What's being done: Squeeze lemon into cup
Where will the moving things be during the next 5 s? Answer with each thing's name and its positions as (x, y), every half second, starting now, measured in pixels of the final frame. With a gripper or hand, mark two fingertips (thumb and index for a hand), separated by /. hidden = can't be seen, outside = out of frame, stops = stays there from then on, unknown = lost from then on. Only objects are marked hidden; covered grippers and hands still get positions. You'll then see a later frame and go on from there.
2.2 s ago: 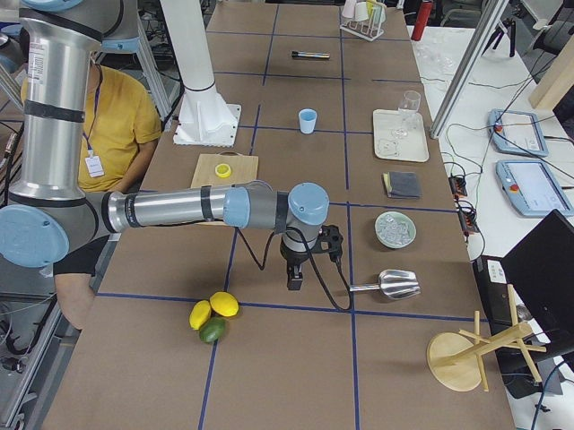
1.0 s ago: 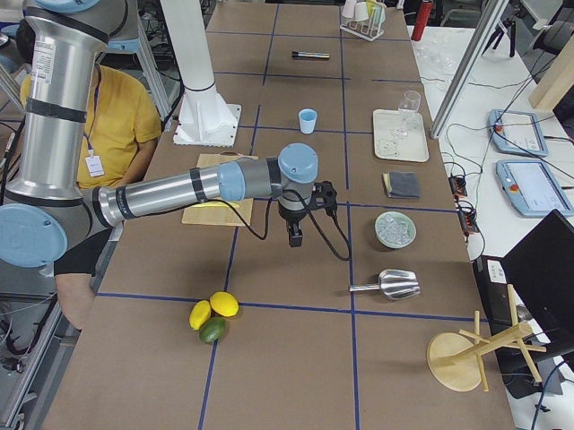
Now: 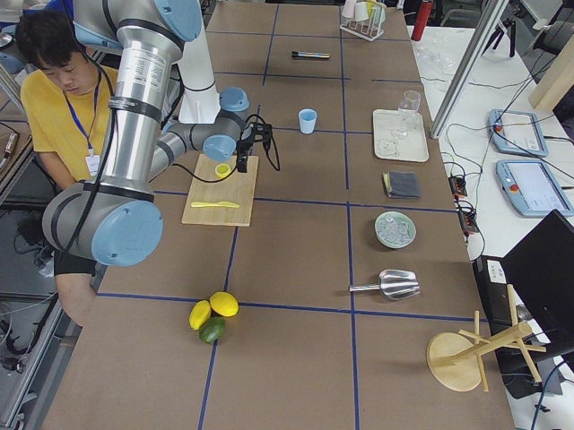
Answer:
yellow lemon slice: (222, 169) (222, 169) (222, 169) (222, 169) (224, 170) (225, 170) (226, 169) (227, 168) (227, 167) (232, 161) (244, 149)
robot's right gripper: (247, 152)/(245, 172) (229, 151)/(226, 167) (227, 151)/(223, 166) (227, 157)/(222, 174) (227, 160)/(222, 176) (227, 163)/(222, 178) (226, 165)/(222, 178) (226, 166)/(223, 176) (226, 163)/(223, 172) (227, 163)/(224, 172) (235, 154)/(231, 163)

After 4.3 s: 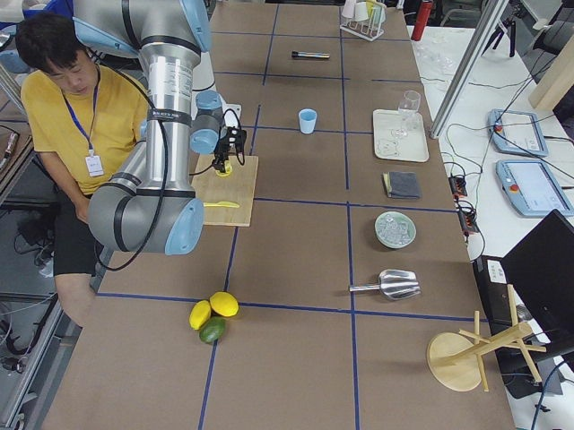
yellow lemon slice: (227, 166) (239, 154) (251, 142) (262, 130) (280, 121) (297, 112) (311, 106) (311, 109) (311, 112) hidden hidden
robot's left gripper: outside outside outside outside outside outside outside outside outside outside (321, 9)/(318, 15)
robot's right gripper: (226, 163)/(223, 172) (230, 159)/(227, 168) (242, 146)/(238, 156) (262, 126)/(258, 135) (286, 111)/(281, 119) (305, 101)/(300, 109) (311, 103)/(306, 111) (312, 107)/(306, 115) (312, 107)/(306, 118) (313, 104)/(305, 117) (315, 112)/(307, 128)

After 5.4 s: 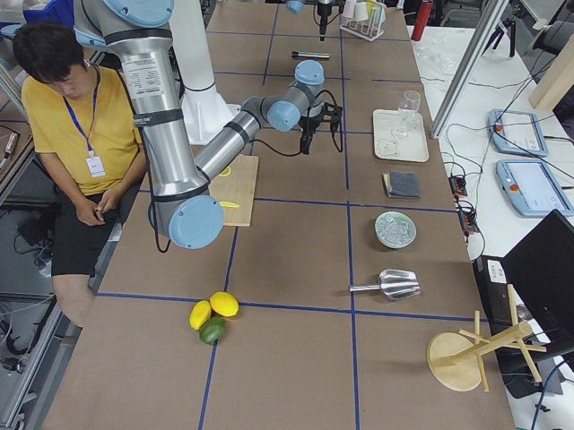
metal muddler with black tip: (310, 56) (310, 56) (310, 55) (310, 55) (313, 55) (316, 55) (319, 55) (322, 61) (320, 75) (318, 87) (317, 99)
hand on the right: (98, 206)/(100, 213) (102, 209)/(101, 216) (106, 209)/(107, 216) (111, 208)/(114, 215) outside outside outside outside outside outside outside
robot's left gripper: (322, 31)/(320, 38) (321, 46)/(319, 54) (320, 50)/(318, 57) (319, 53)/(318, 57) (321, 52)/(320, 54) (328, 45)/(327, 47) (333, 48)/(330, 50) (331, 56)/(327, 58) (327, 69)/(323, 72) (326, 79)/(323, 82) (325, 92)/(321, 95)
robot's right gripper: (311, 133)/(306, 152) (309, 144)/(305, 164) (309, 145)/(305, 165) (309, 145)/(304, 165) (309, 144)/(305, 164) (308, 143)/(303, 164) (304, 145)/(299, 165) stops

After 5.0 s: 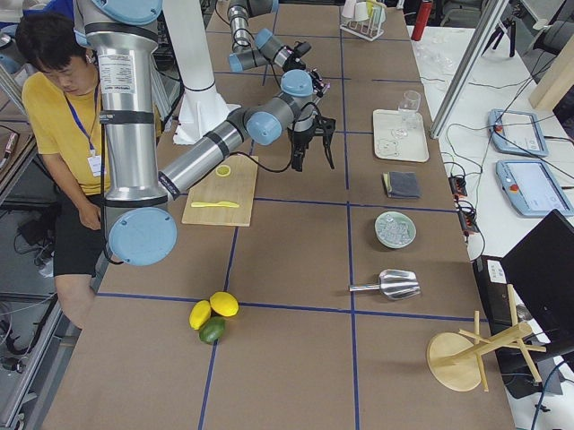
metal muddler with black tip: (317, 99) (316, 103) (315, 106) (319, 92) (322, 79) (321, 68) (315, 57) (311, 55) stops
hand on the left: (105, 221)/(106, 229) (105, 216)/(106, 225) (105, 211)/(106, 220) (105, 210)/(105, 219) (105, 208)/(104, 218) (105, 206)/(104, 217) (105, 205)/(105, 215) stops
robot's left gripper: (325, 91)/(321, 94) (324, 99)/(321, 103) (324, 99)/(320, 103) (328, 84)/(324, 87) (337, 73)/(333, 76) (328, 64)/(325, 67) (324, 54)/(323, 57) (321, 55)/(321, 58) stops

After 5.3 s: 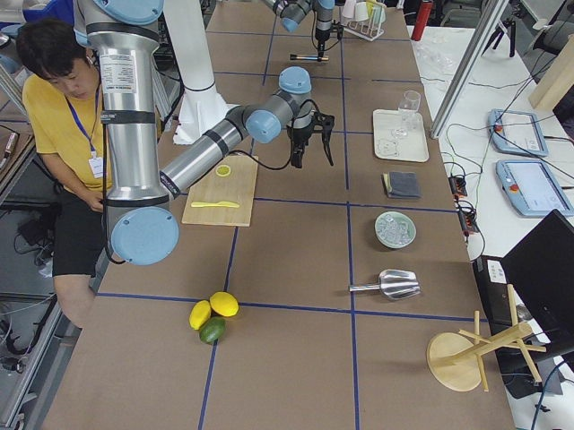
hand on the left: (106, 202)/(107, 212) (106, 203)/(107, 213) (106, 203)/(107, 213) (106, 203)/(107, 213) outside outside outside outside outside outside (96, 186)/(98, 195)
robot's left gripper: (318, 56)/(318, 59) (317, 58)/(317, 61) (316, 60)/(316, 63) (317, 56)/(317, 64) (322, 45)/(320, 54) (333, 17)/(329, 25) outside outside outside stops
robot's right gripper: (305, 146)/(299, 167) (304, 145)/(299, 166) (304, 146)/(298, 167) (304, 146)/(298, 167) (304, 147)/(298, 168) (304, 167)/(300, 189) (297, 198)/(295, 224) (285, 220)/(284, 247) (280, 233)/(280, 261) (281, 236)/(280, 264) (281, 238)/(281, 266)

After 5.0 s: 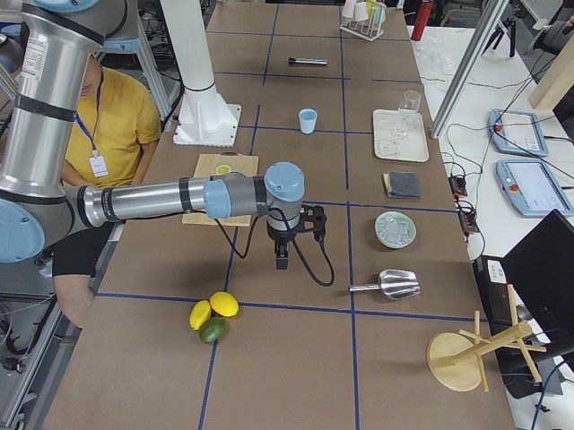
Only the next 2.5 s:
hand on the left: (96, 186)/(98, 195) (99, 187)/(101, 194) (100, 186)/(101, 194) (96, 181)/(98, 189) (91, 175)/(94, 182) (88, 171)/(91, 176)
robot's right gripper: (281, 237)/(281, 266) (275, 250)/(277, 280) (274, 253)/(275, 283) stops

